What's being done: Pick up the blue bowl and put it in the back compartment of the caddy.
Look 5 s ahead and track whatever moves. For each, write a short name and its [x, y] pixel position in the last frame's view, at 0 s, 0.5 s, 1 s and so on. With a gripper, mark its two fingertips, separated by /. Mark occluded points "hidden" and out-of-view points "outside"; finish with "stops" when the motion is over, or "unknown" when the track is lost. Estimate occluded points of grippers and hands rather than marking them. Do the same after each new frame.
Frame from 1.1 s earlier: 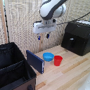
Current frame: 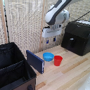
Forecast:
blue bowl: [48, 57] [48, 57] [48, 57] [48, 57] [48, 57] [49, 57] [47, 50] [45, 42] [41, 35] [35, 30] [26, 29]
gripper: [54, 41]/[48, 42] [56, 44]/[50, 45] [57, 48]/[51, 50] [57, 52]/[50, 54] [56, 56]/[51, 57] [55, 57]/[53, 57] [53, 50]/[53, 50] [51, 42]/[50, 42] [46, 35]/[46, 35] [41, 30]/[41, 30] [33, 30]/[33, 30]

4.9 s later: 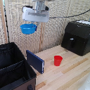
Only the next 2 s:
blue bowl: [28, 29] [17, 33] [6, 39] [2, 43] [6, 47]
gripper: [35, 30]/[35, 30] [25, 33]/[25, 33] [15, 39]/[14, 39] [11, 43]/[10, 43] [13, 46]/[12, 46]

